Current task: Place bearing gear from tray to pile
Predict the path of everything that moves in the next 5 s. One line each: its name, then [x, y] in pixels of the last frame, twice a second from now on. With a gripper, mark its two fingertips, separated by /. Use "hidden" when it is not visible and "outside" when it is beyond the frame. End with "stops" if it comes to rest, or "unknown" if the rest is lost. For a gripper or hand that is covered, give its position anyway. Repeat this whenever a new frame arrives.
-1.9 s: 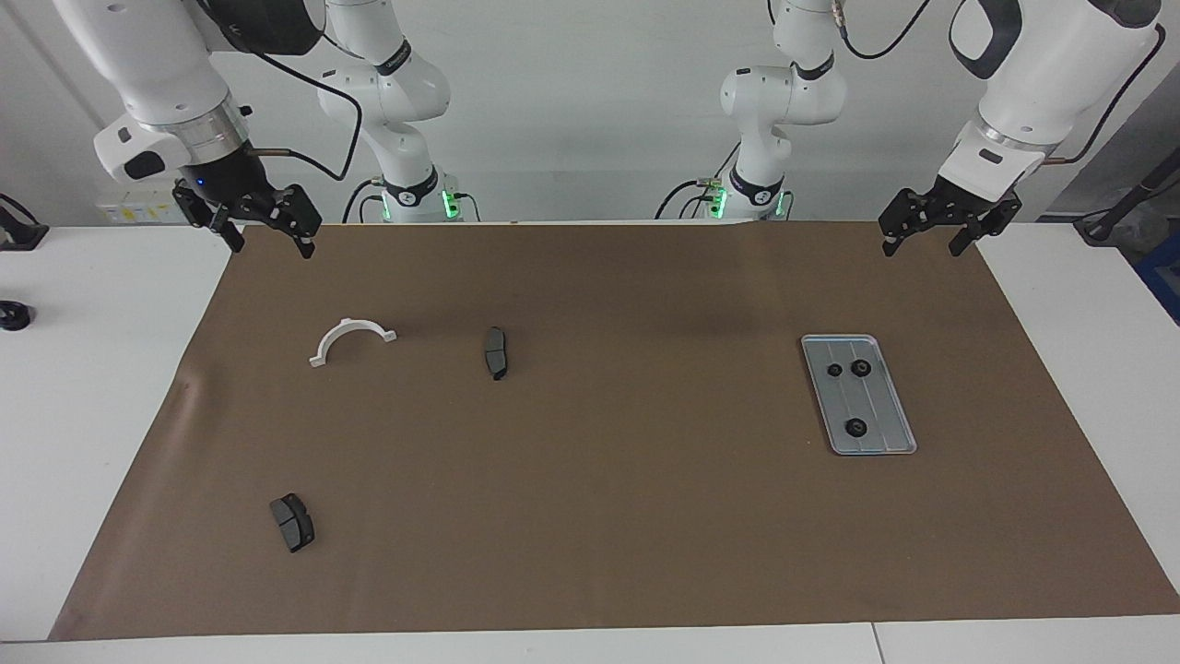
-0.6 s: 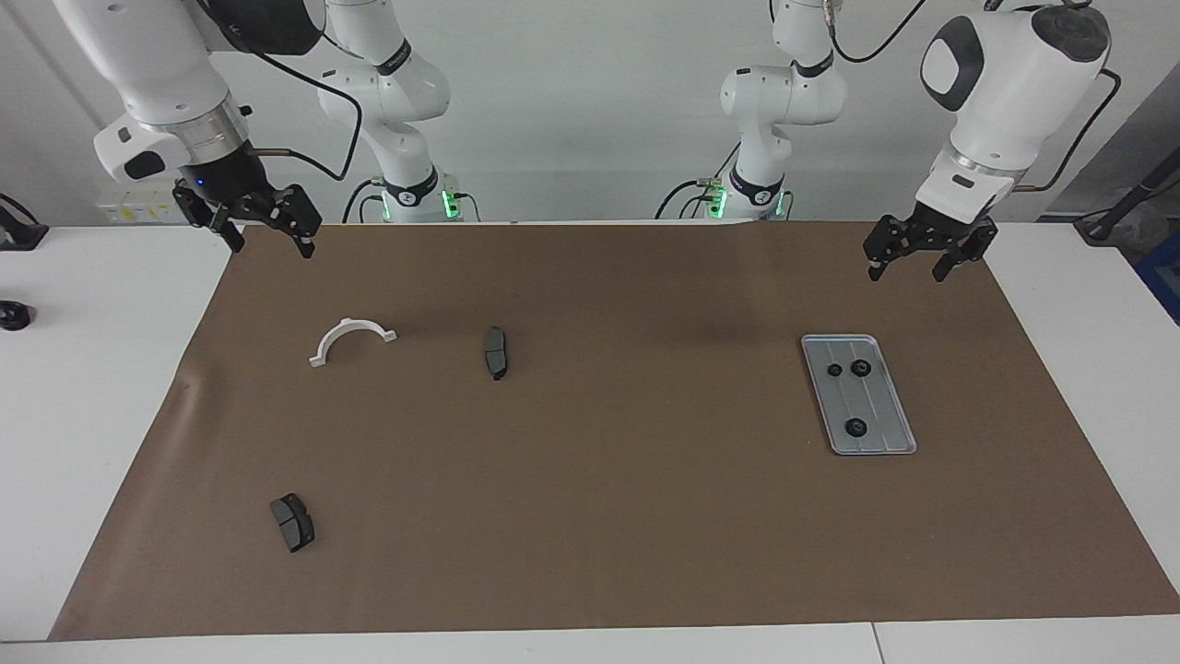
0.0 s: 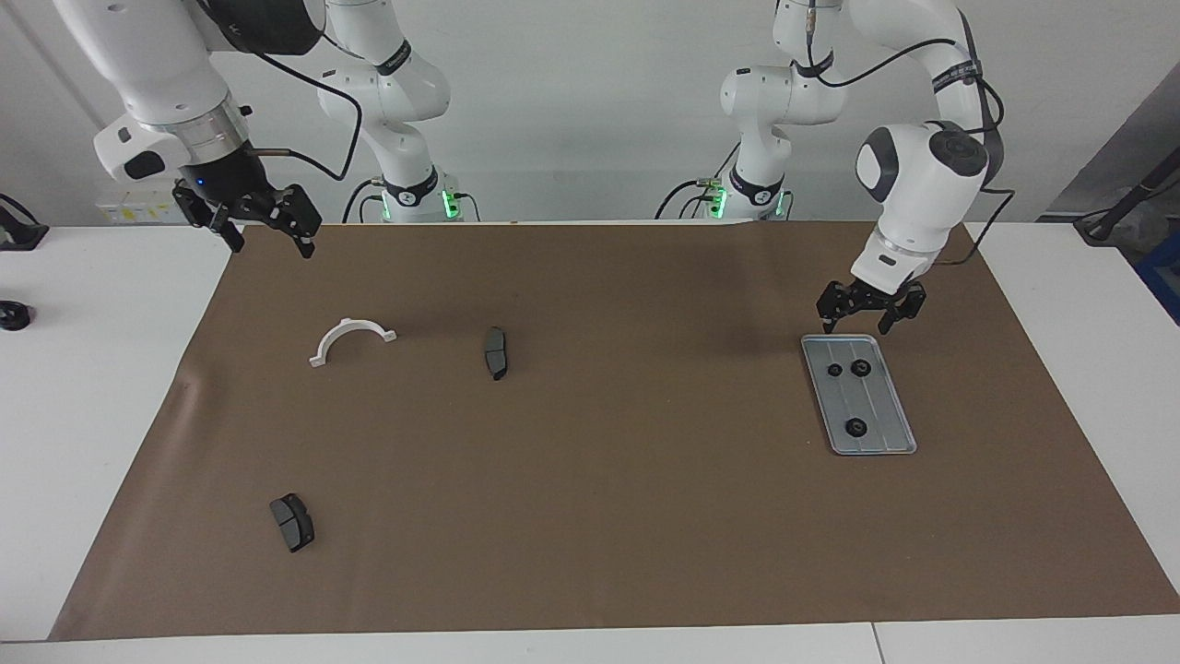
small black bearing gear: [833, 369] [833, 369] [833, 369] [833, 369] [839, 369] [743, 379] [673, 391] [613, 419] [605, 436] [605, 443] [605, 448]
robot's left gripper: [830, 330]/[882, 330] [820, 350]/[865, 350] [817, 372]/[850, 371] [823, 373]/[843, 373] [839, 373]/[852, 372] [745, 376]/[758, 376] [646, 400]/[659, 400] [600, 423]/[613, 423] [598, 444]/[611, 444] [608, 449]/[660, 446] [697, 422]/[751, 418]
robot's right gripper: [240, 247]/[305, 253] [240, 247]/[305, 253] [240, 247]/[305, 253] [240, 247]/[305, 253] [240, 247]/[305, 253] [240, 247]/[305, 253] [240, 247]/[305, 253] [240, 247]/[305, 253] [239, 247]/[304, 252] [247, 259]/[312, 264] [365, 356]/[428, 358]

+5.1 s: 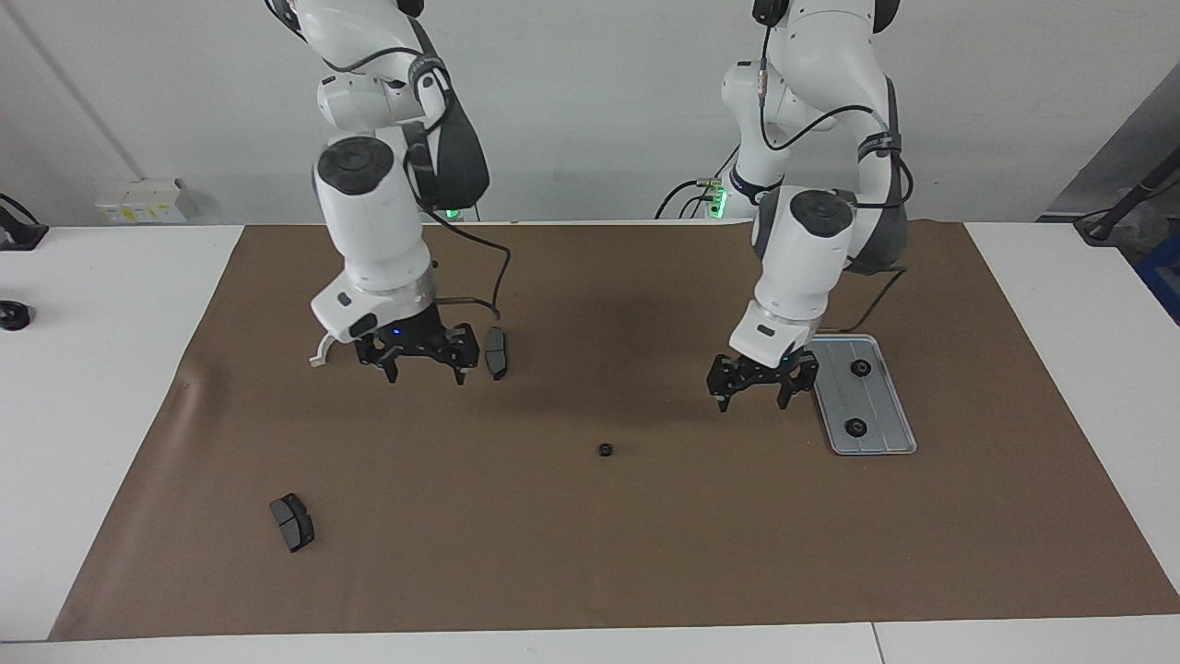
small black bearing gear: [605, 448] [605, 448] [605, 448] [605, 448] [605, 448] [605, 449] [560, 459] [418, 493] [395, 498] stops
black bearing gear: [855, 426] [855, 426] [855, 426] [855, 426] [855, 426] [855, 426] [857, 428] [824, 451] [742, 478] [688, 484] [659, 481]
robot's left gripper: [725, 409]/[779, 406] [823, 398]/[878, 396] [840, 423]/[894, 424] [846, 426]/[897, 425] [846, 430]/[890, 429] [846, 432]/[881, 431] [856, 436]/[875, 436] [823, 451]/[844, 452] [728, 491]/[748, 490] [669, 488]/[689, 488] [627, 480]/[654, 480]
robot's right gripper: [396, 379]/[458, 381] [552, 442]/[609, 440] [579, 455]/[633, 449] [588, 455]/[620, 452] [593, 449]/[620, 446] [600, 449]/[613, 447] [513, 462]/[527, 462] [390, 500]/[404, 499] [380, 496]/[404, 493] [378, 477]/[438, 470] [410, 453]/[468, 451]

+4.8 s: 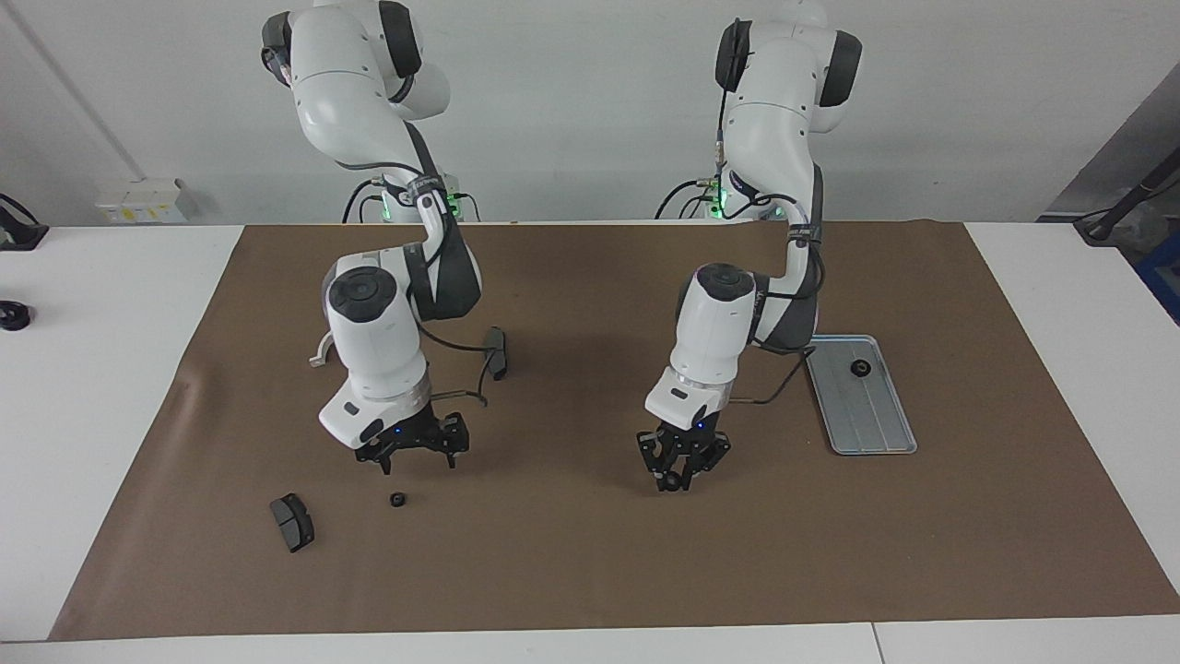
black bearing gear: [669, 481] [638, 480] [638, 480] [638, 480] [638, 480] [638, 480] [634, 483] [603, 486] [459, 457] [362, 438] [345, 435]
black bearing gear: [859, 367] [859, 367] [859, 367] [859, 367] [859, 367] [859, 367] [859, 367] [859, 367] [859, 367] [848, 375] [797, 386]
robot's left gripper: [641, 484]/[661, 484] [626, 474]/[680, 474] [733, 427]/[789, 427] [828, 380]/[883, 380] [842, 372]/[892, 370] [853, 376]/[900, 373] [848, 376]/[885, 372] [848, 374]/[879, 370] [852, 374]/[871, 371] [850, 379]/[868, 378] [764, 393]/[784, 394]
robot's right gripper: [407, 454]/[465, 452] [426, 453]/[484, 449] [544, 450]/[599, 441] [606, 462]/[657, 447] [622, 477]/[656, 465] [621, 484]/[649, 474] [628, 483]/[646, 477] [594, 491]/[614, 486] [433, 459]/[455, 454] [339, 438]/[359, 431] [326, 435]/[350, 428]

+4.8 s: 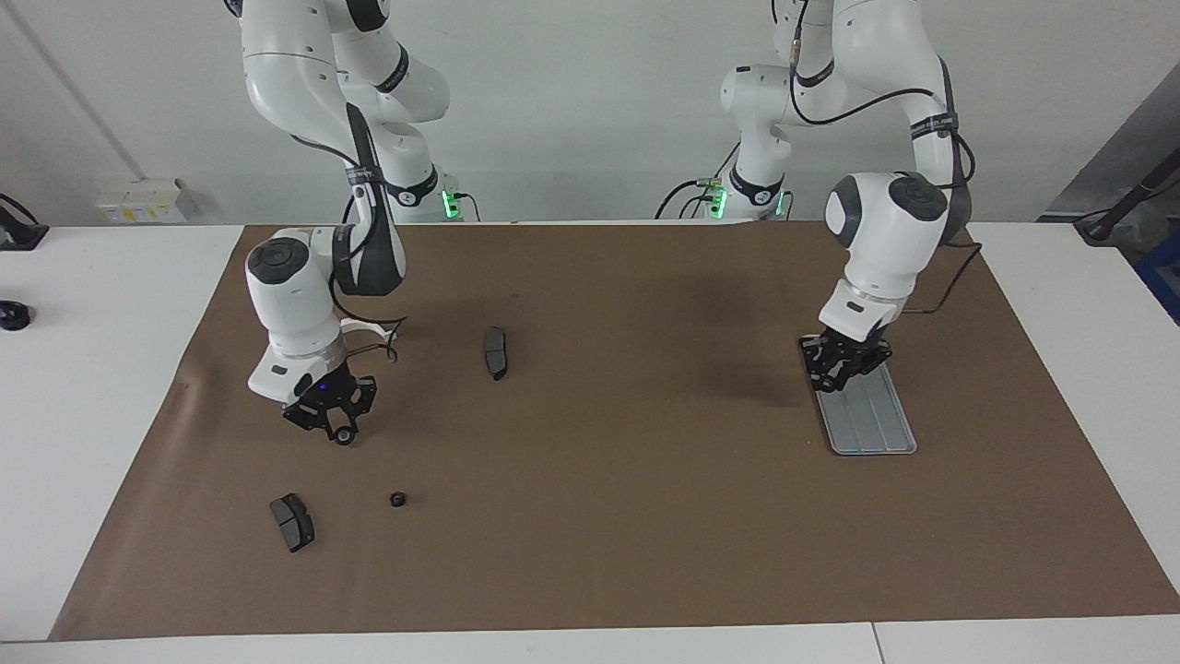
black bearing gear: [828, 382] [724, 395] [652, 457] [638, 479] [639, 485] [640, 485] [640, 485] [640, 485] [640, 485] [640, 485] [569, 482]
robot's left gripper: [799, 391]/[819, 391] [680, 412]/[700, 411] [642, 465]/[662, 463] [623, 489]/[660, 486] [693, 453]/[750, 449] [783, 363]/[843, 365] [877, 296]/[939, 296] [929, 259]/[993, 259] [919, 248]/[982, 250] [924, 249]/[987, 251] [909, 247]/[973, 251]
robot's right gripper: [329, 436]/[350, 430] [320, 435]/[367, 422] [385, 422]/[443, 411] [389, 426]/[447, 417] [463, 443]/[521, 434] [573, 478]/[626, 461] [607, 494]/[658, 475] [623, 497]/[666, 480] [628, 497]/[657, 486] [632, 498]/[650, 491] [581, 502]/[603, 497]

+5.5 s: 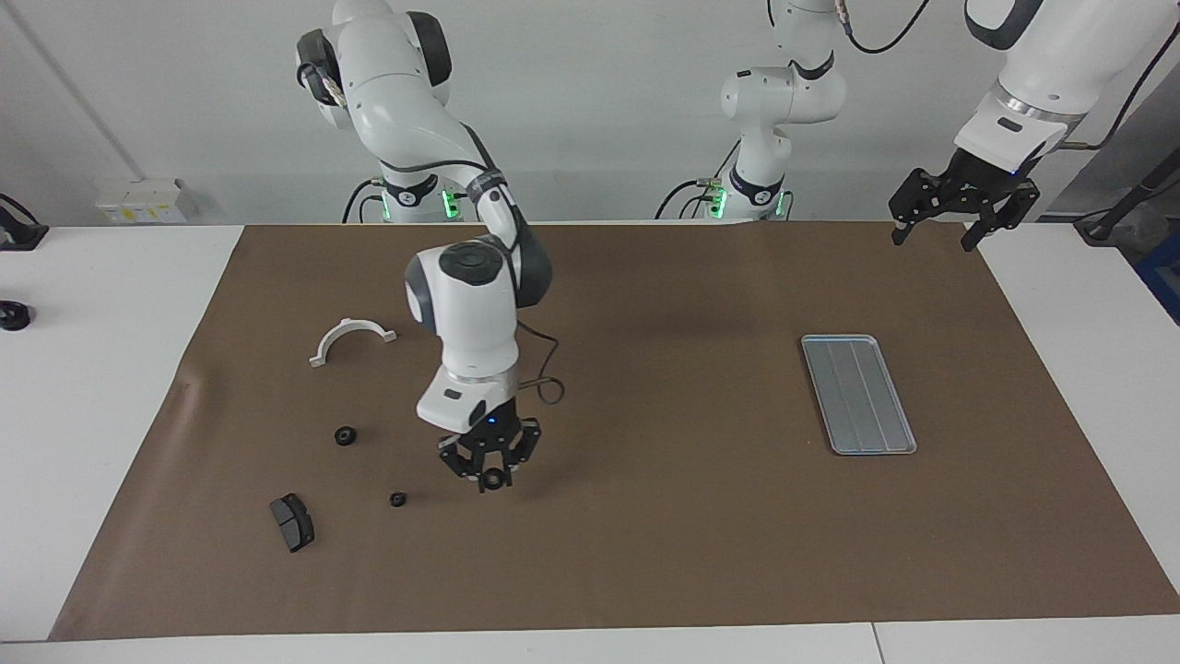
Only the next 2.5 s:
black bearing gear: [492, 478] [453, 450] [413, 422] [395, 409] stops
robot's right gripper: [432, 469]/[455, 464] [388, 426]/[408, 422] [383, 418]/[406, 414] [353, 410]/[409, 404] [291, 355]/[352, 359] [223, 256]/[289, 265]

